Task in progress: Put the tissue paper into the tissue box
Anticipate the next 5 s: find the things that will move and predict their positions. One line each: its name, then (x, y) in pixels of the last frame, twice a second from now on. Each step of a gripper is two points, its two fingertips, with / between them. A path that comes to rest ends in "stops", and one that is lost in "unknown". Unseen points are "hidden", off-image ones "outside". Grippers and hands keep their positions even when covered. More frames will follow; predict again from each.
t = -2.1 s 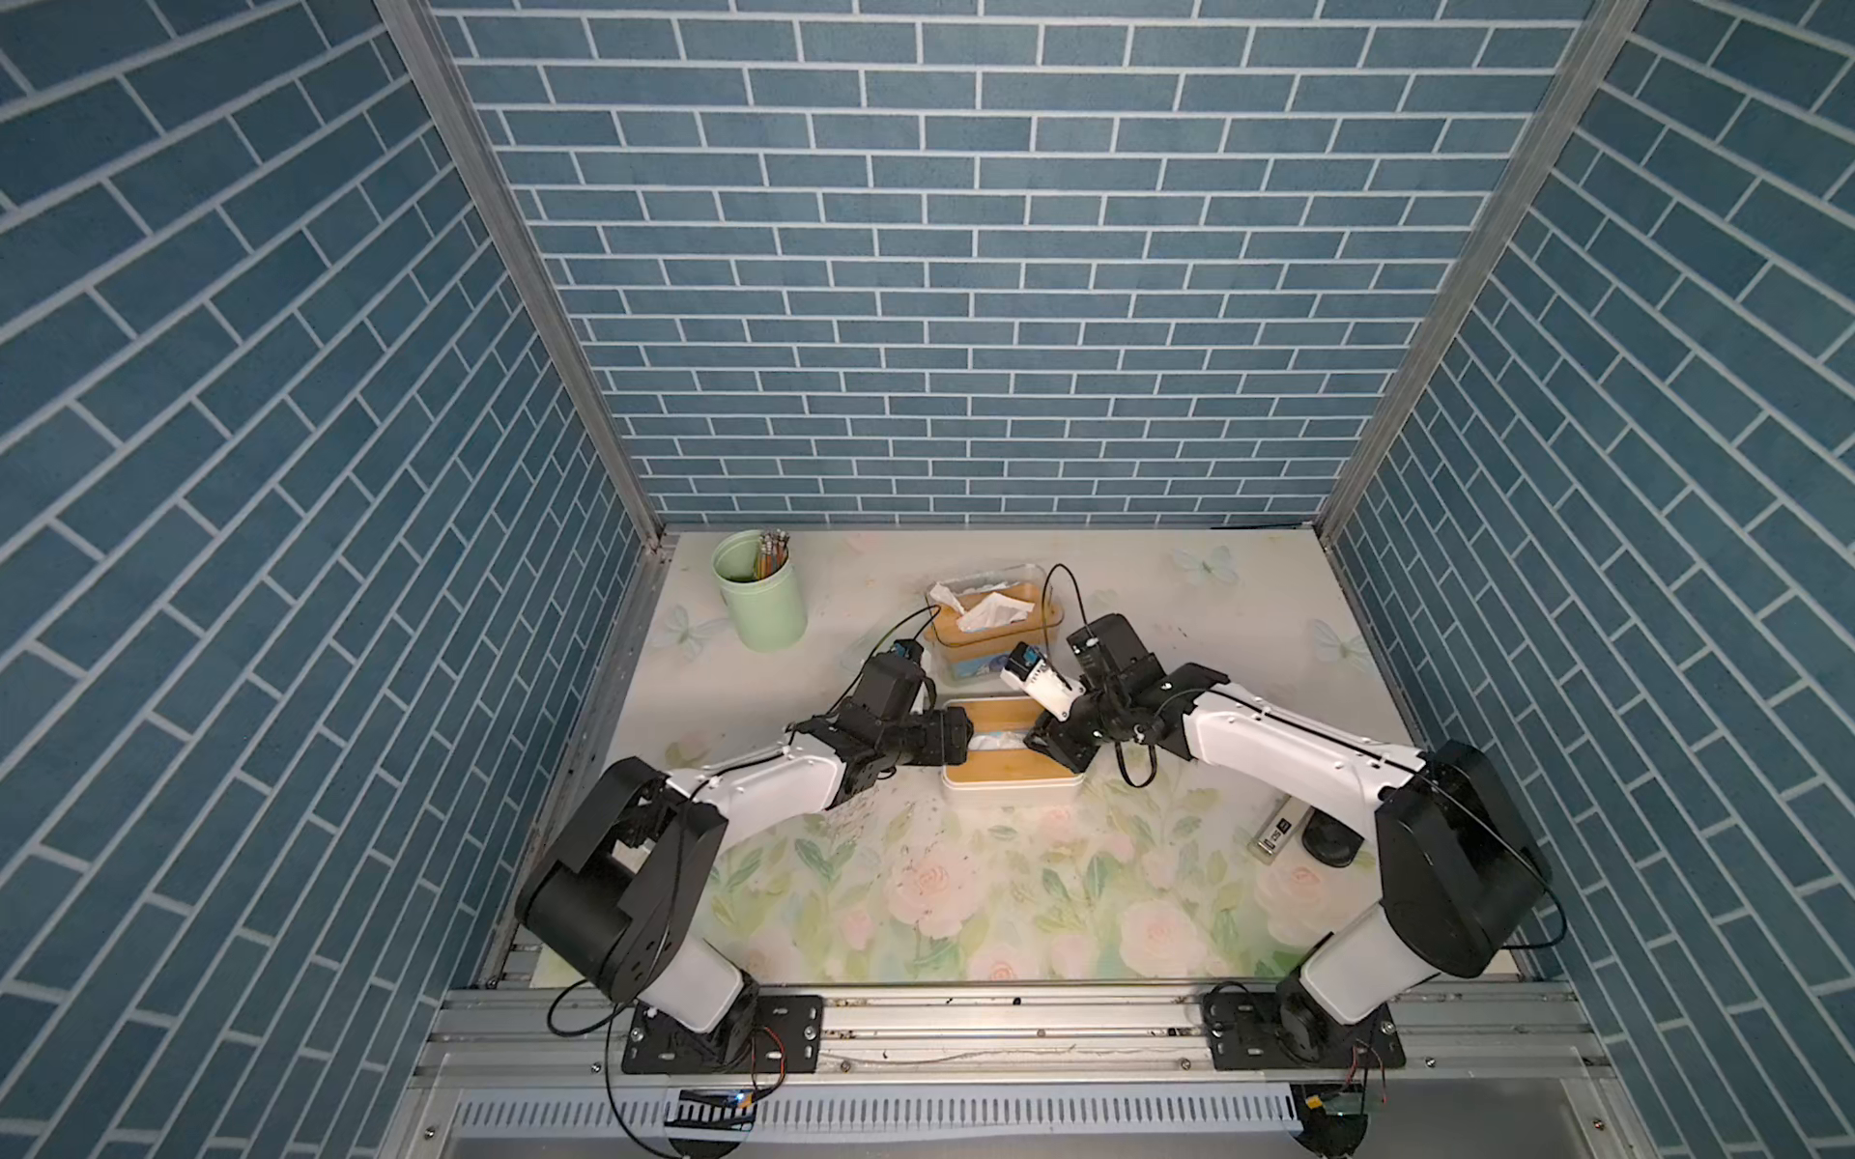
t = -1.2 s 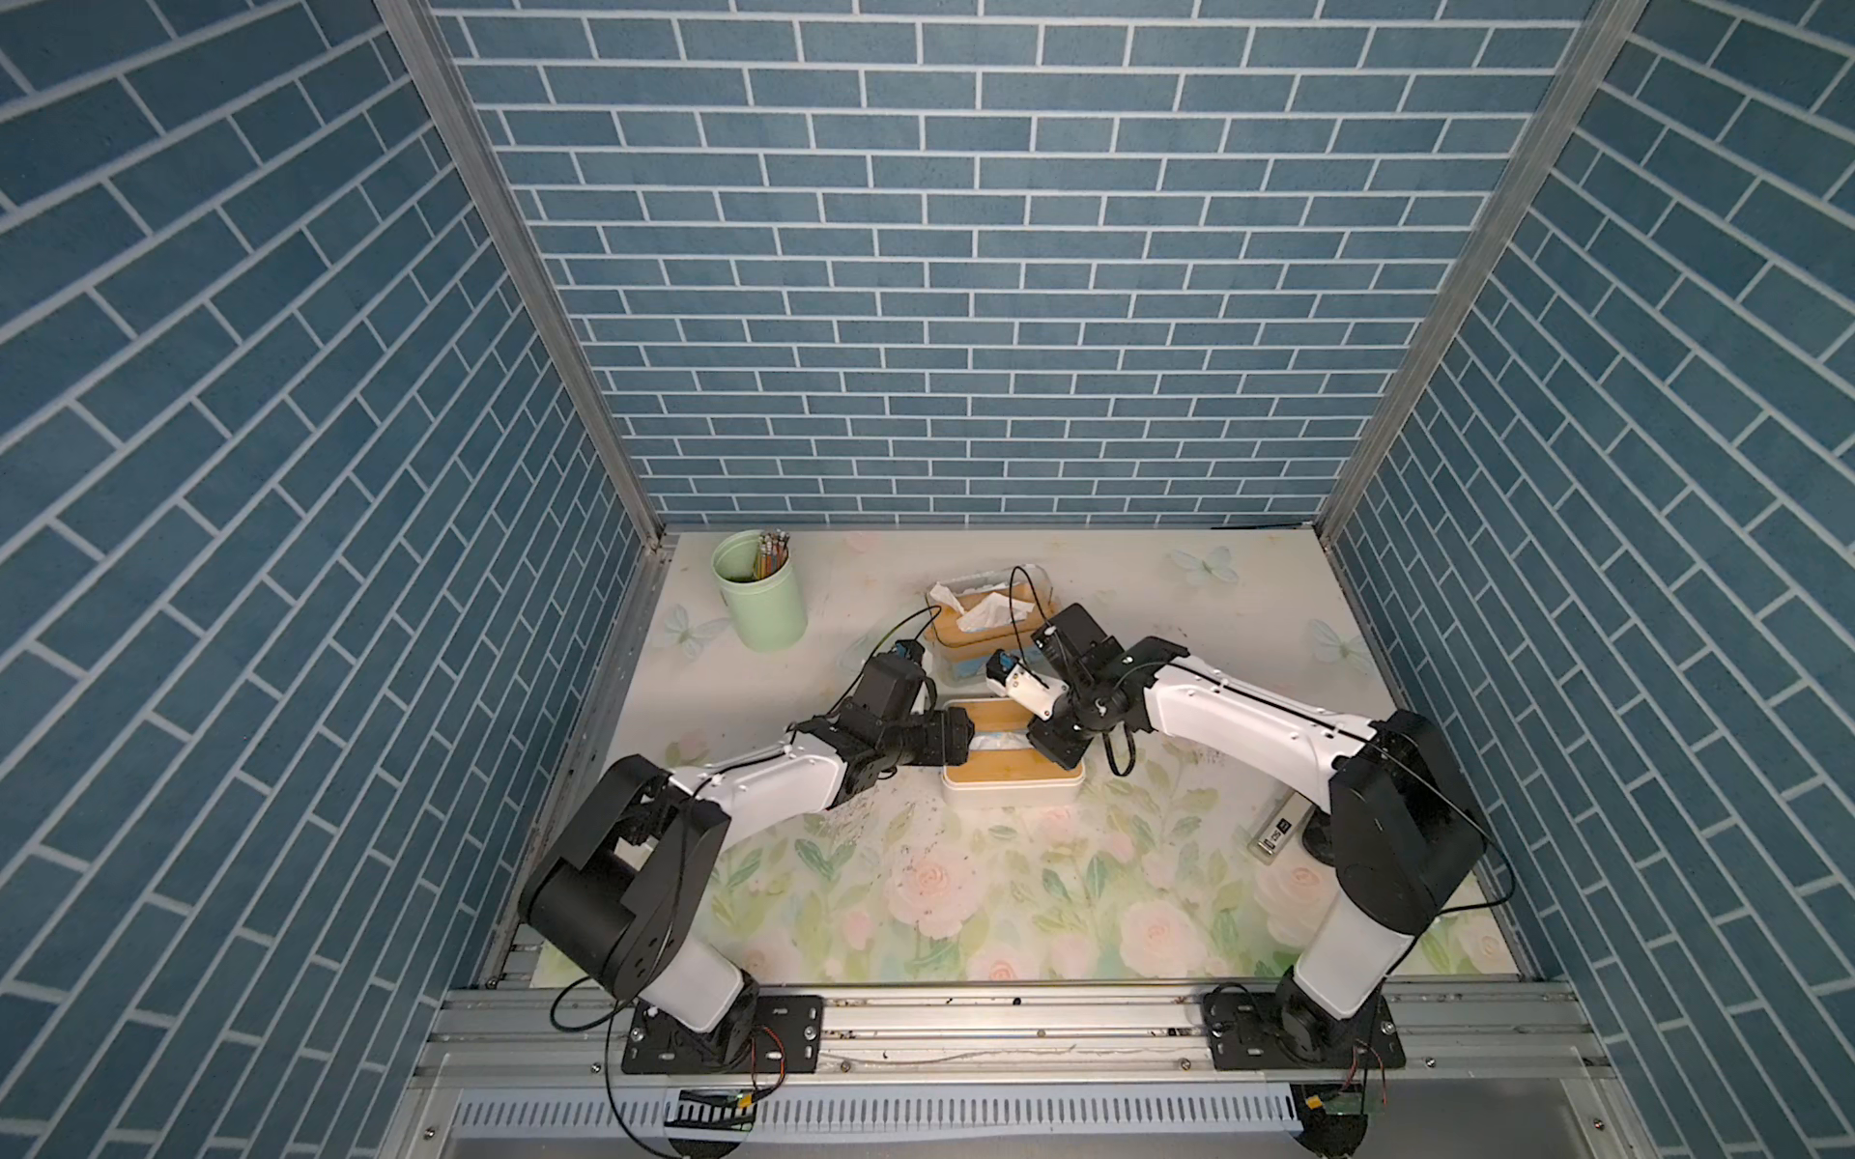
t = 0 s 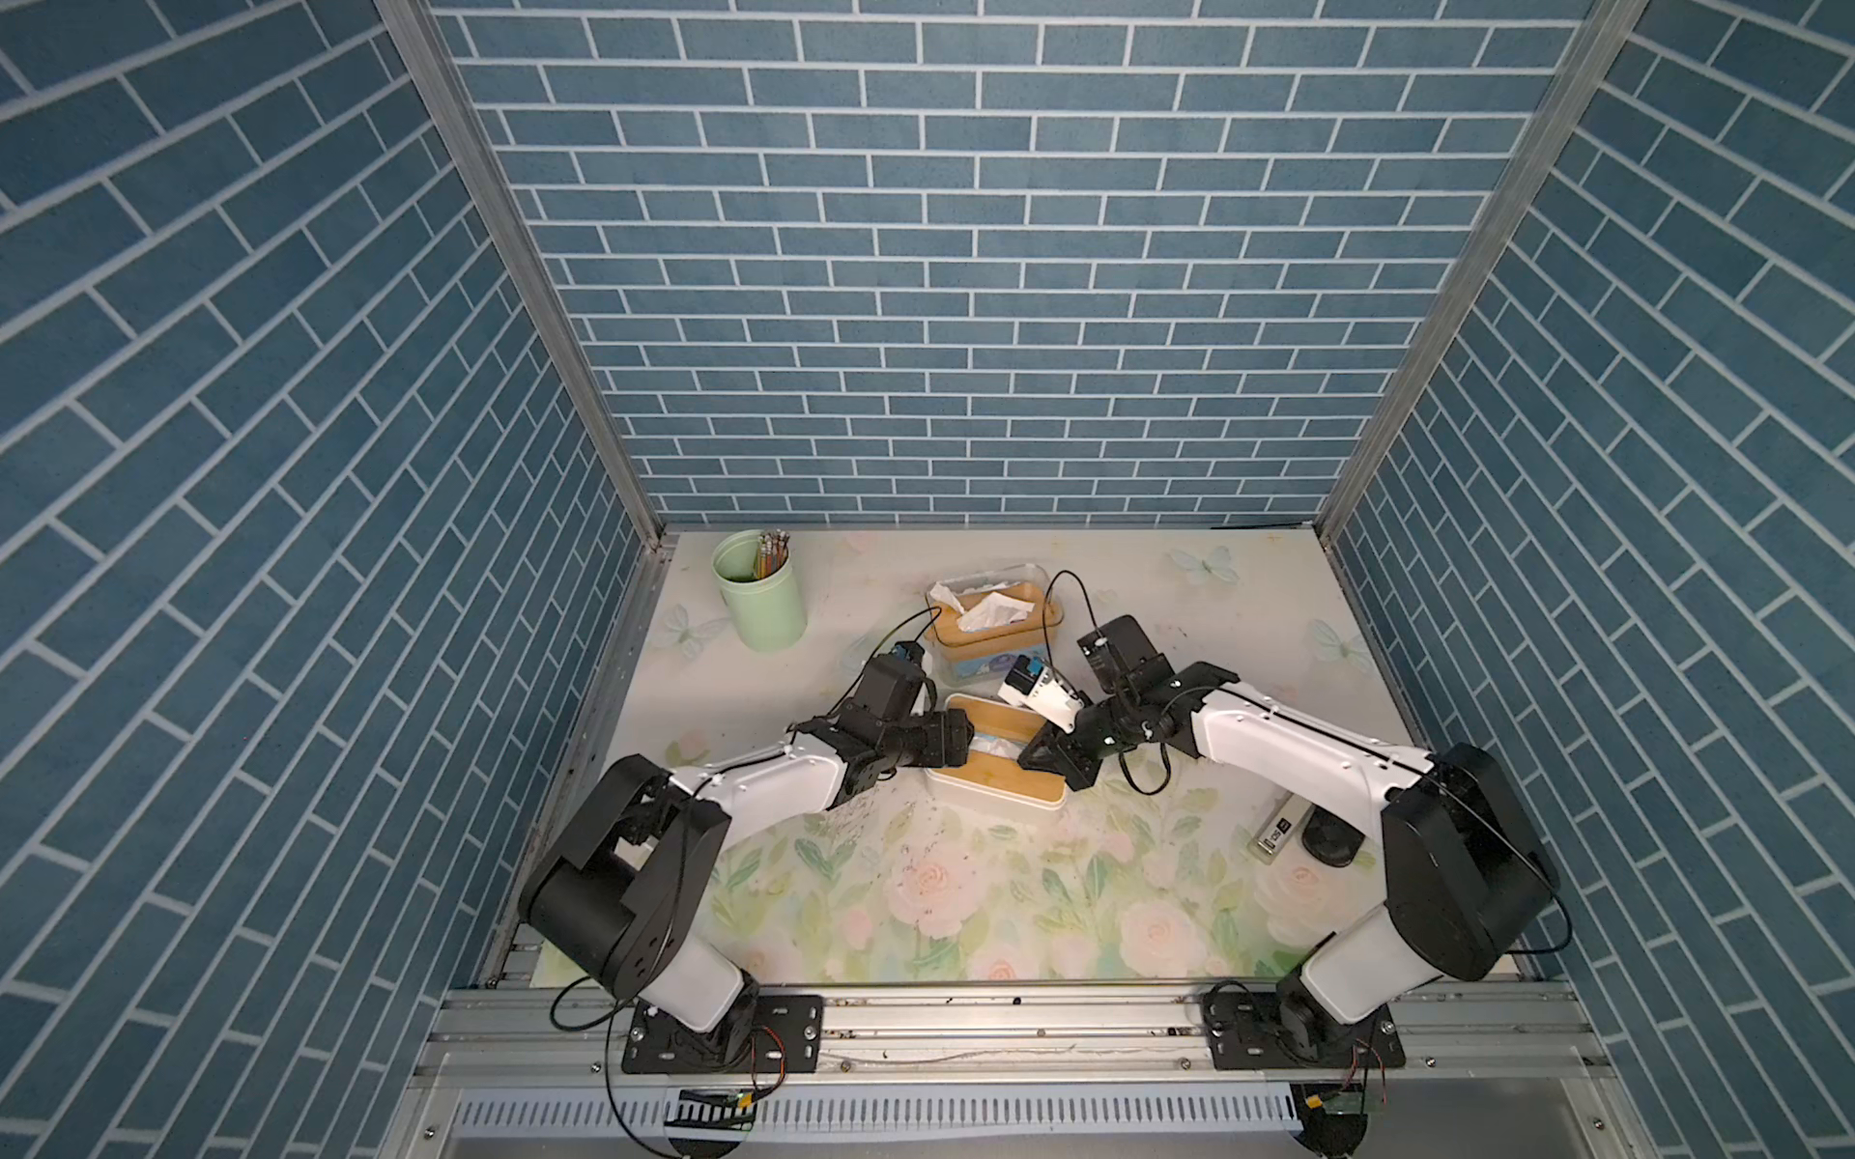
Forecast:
robot's left gripper: (915, 732)/(971, 732) (911, 732)/(968, 733) (899, 723)/(959, 725) stops
robot's right gripper: (1023, 762)/(1023, 762) (1018, 755)/(1038, 741) (1010, 741)/(1037, 728) (1000, 753)/(1025, 729) (994, 748)/(1005, 736) stops

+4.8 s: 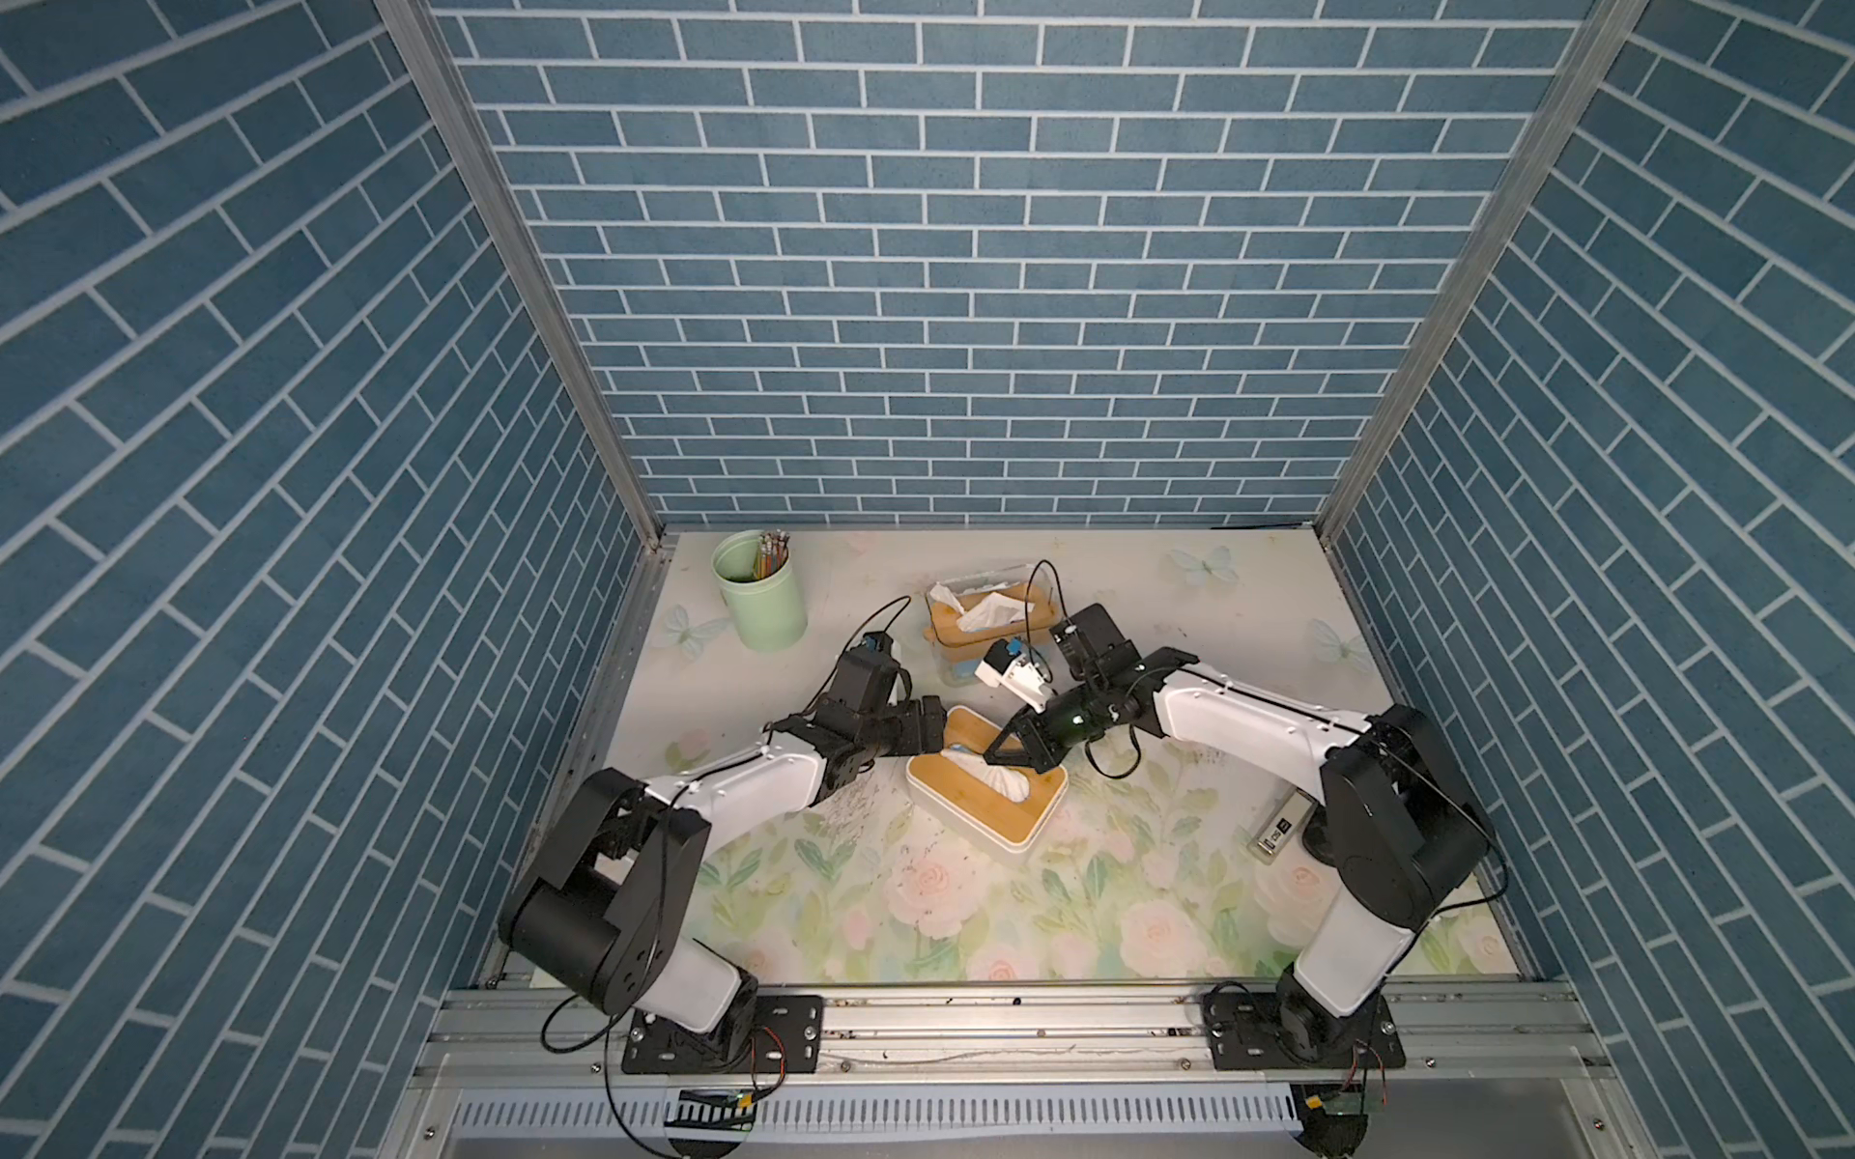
robot's right gripper: (986, 759)/(987, 758) (999, 759)/(1014, 743) (1003, 796)/(1014, 783) (994, 802)/(994, 801) (994, 794)/(994, 794) (994, 785)/(1003, 773) (966, 789)/(979, 778) (951, 774)/(956, 770) (956, 780)/(970, 773) (950, 776)/(951, 776) (937, 773)/(937, 772)

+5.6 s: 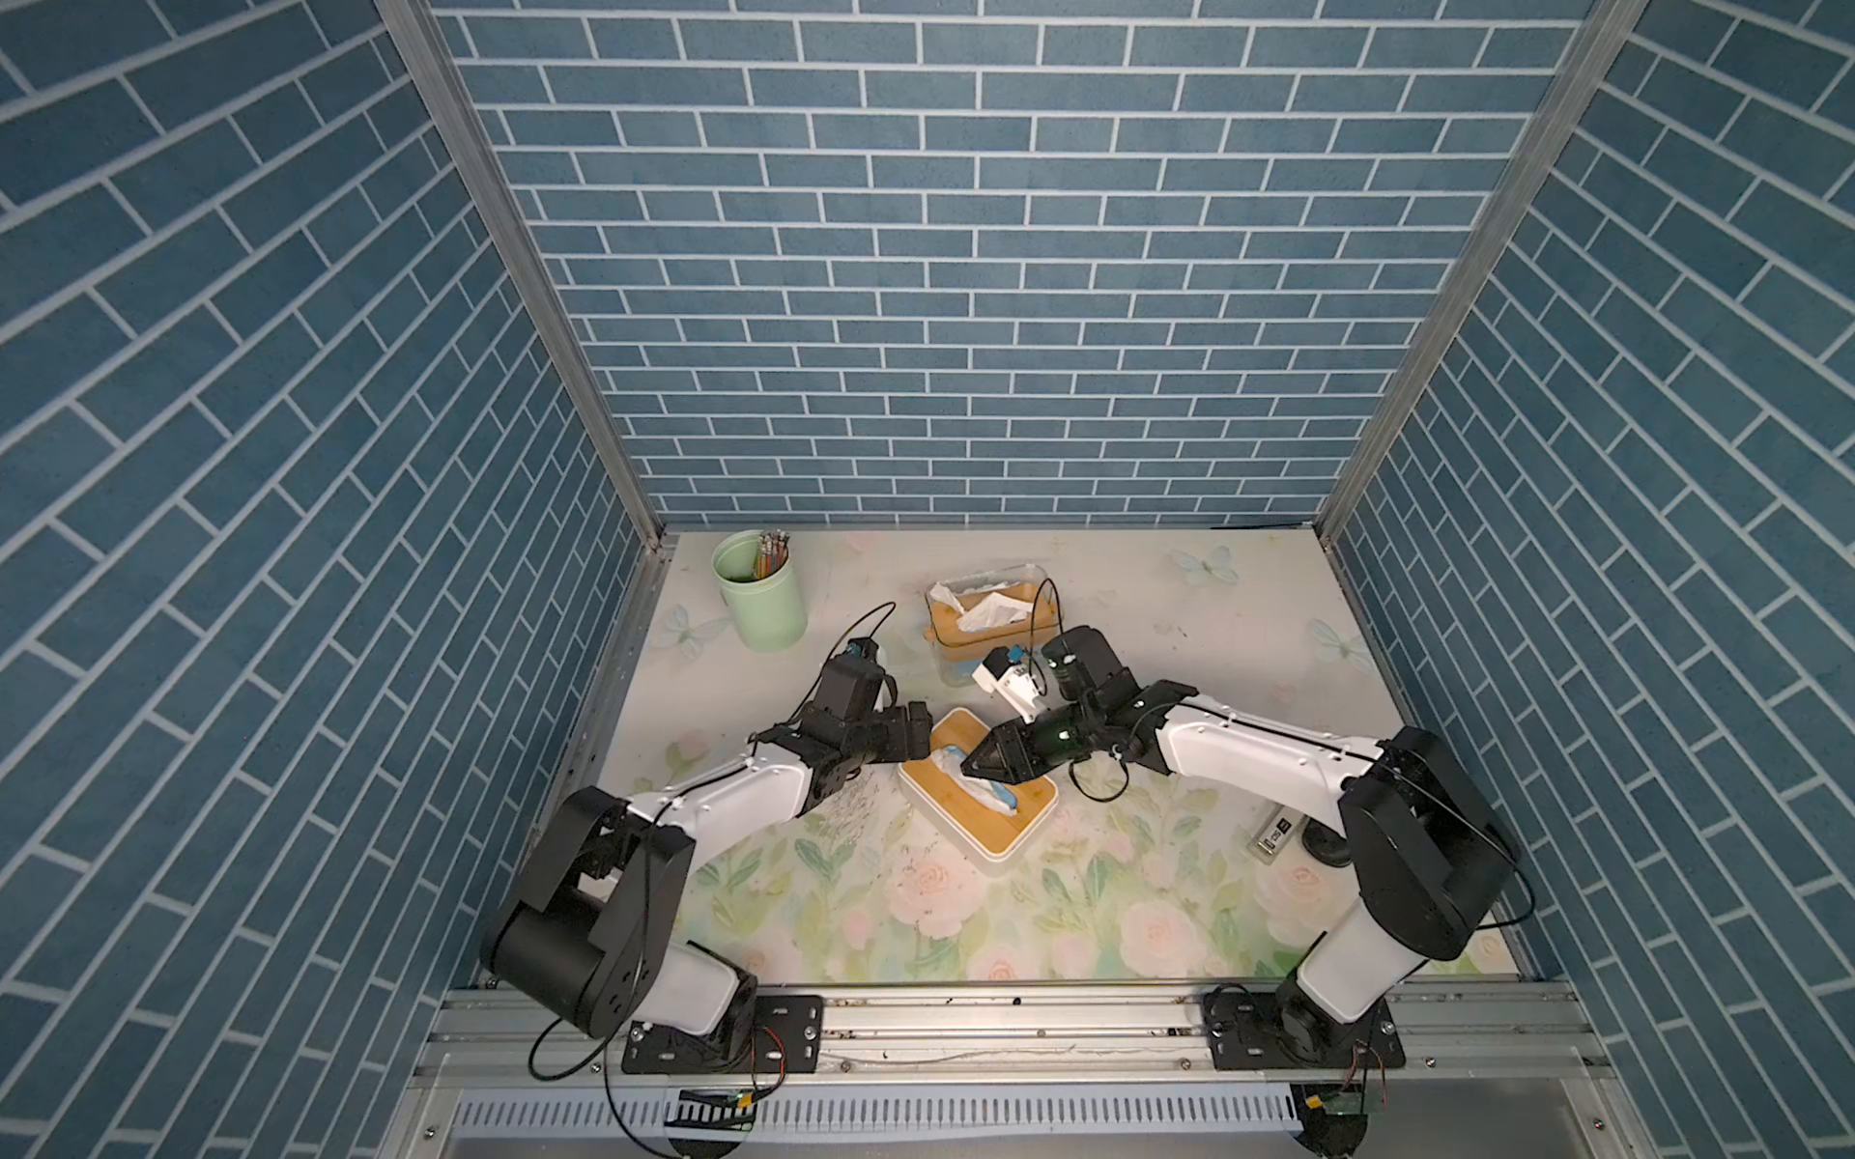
robot's left gripper: (871, 727)/(931, 723) (872, 727)/(931, 723) (873, 730)/(932, 725) (872, 730)/(931, 726) (870, 730)/(930, 725) (864, 726)/(927, 722) (857, 715)/(919, 705) (868, 740)/(924, 727) (897, 749)/(951, 730) (883, 718)/(941, 702) (909, 732)/(964, 720)
robot's right gripper: (963, 770)/(977, 764) (945, 792)/(961, 786) (935, 785)/(936, 785) (944, 777)/(944, 777) (949, 776)/(950, 776) (991, 774)/(1011, 759) (1011, 899)/(1028, 875) (1006, 798)/(1024, 789) (1041, 750)/(1064, 747) (1015, 819)/(1037, 812) (1017, 777)/(1038, 782)

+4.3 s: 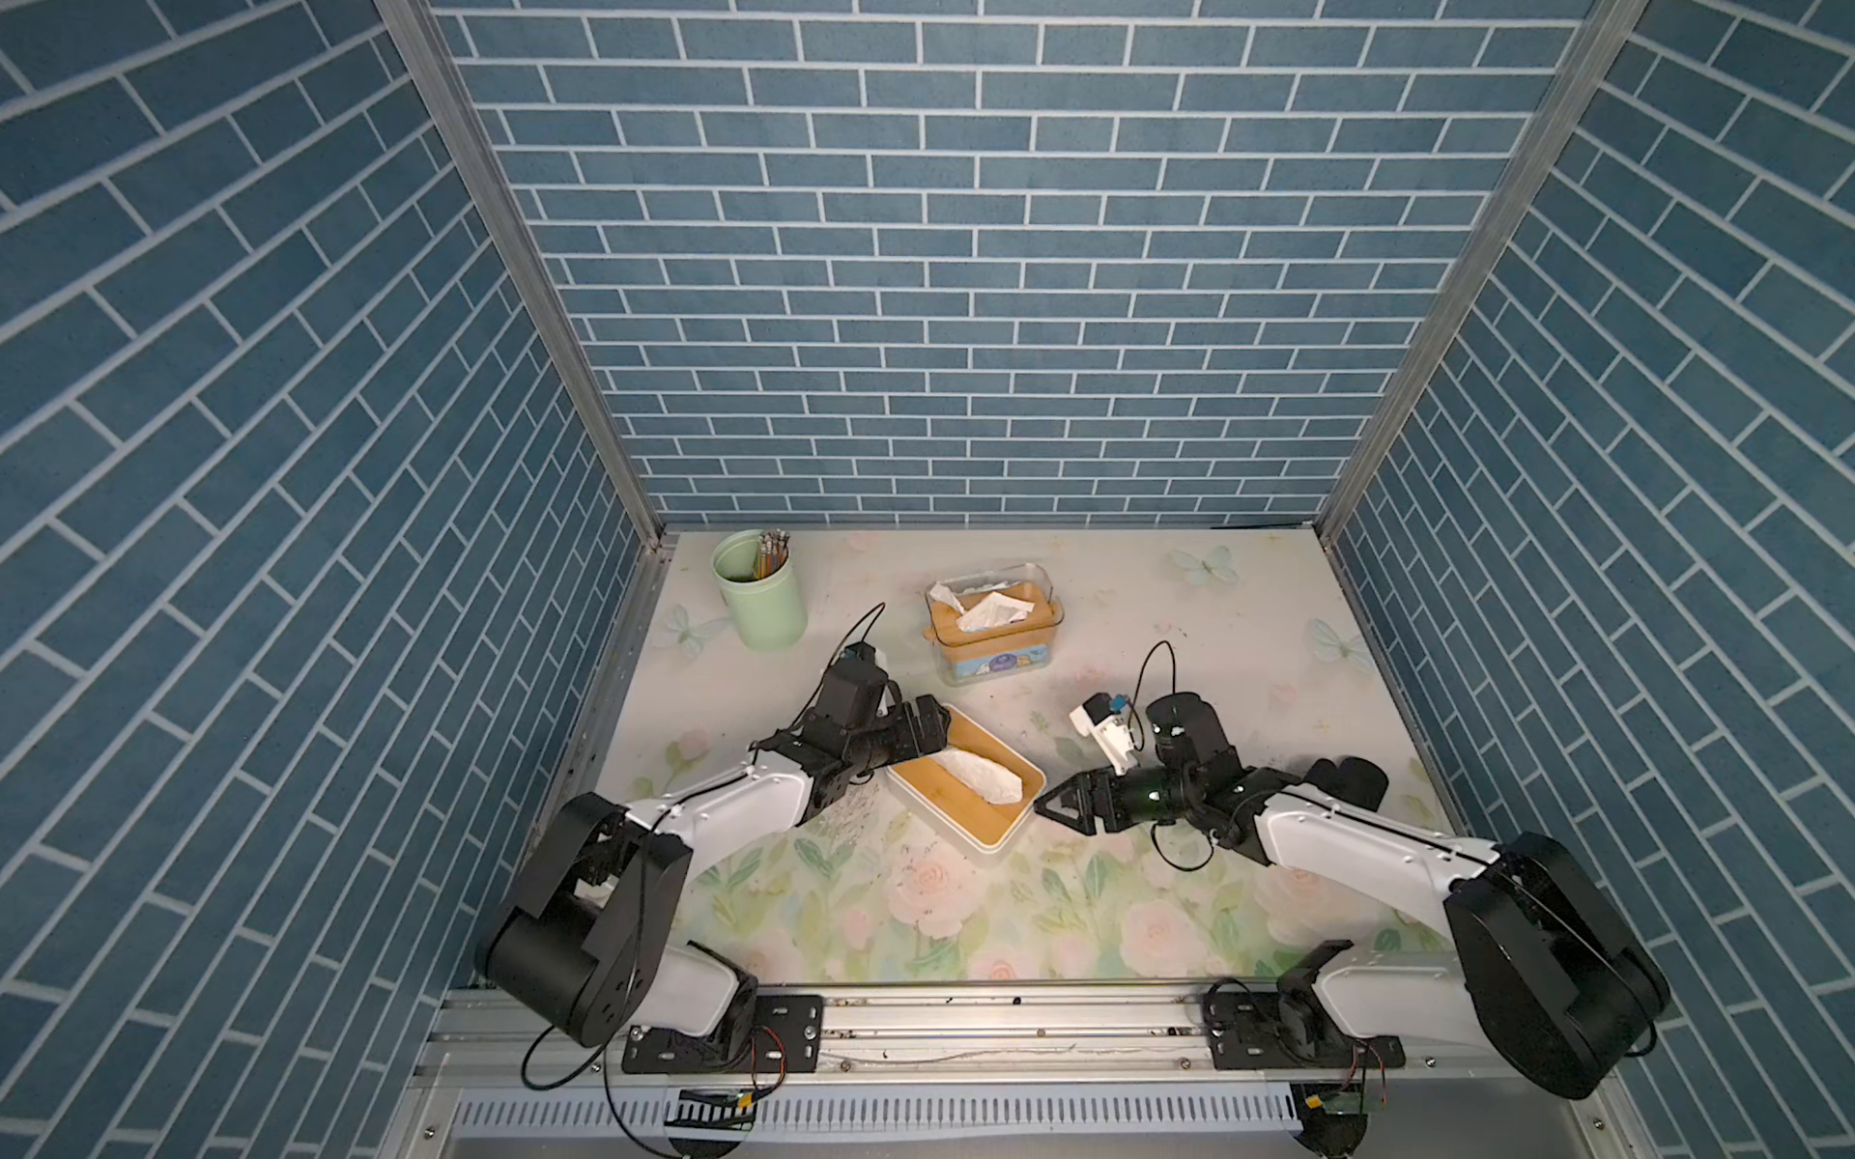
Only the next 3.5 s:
white tissue box with wooden lid: (968, 779) (959, 779) (991, 748) stops
white tissue paper: (980, 774) (974, 768) (1006, 733) stops
robot's left gripper: (888, 734)/(947, 717) (904, 730)/(959, 718) (922, 739)/(978, 728) (810, 663)/(885, 647) (703, 675)/(778, 650) (718, 676)/(790, 669) stops
robot's right gripper: (1037, 805)/(1061, 799) (1007, 801)/(1029, 800) (1041, 730)/(1062, 737) (1141, 648)/(1192, 648) (1222, 684)/(1299, 692) (1217, 677)/(1291, 677) stops

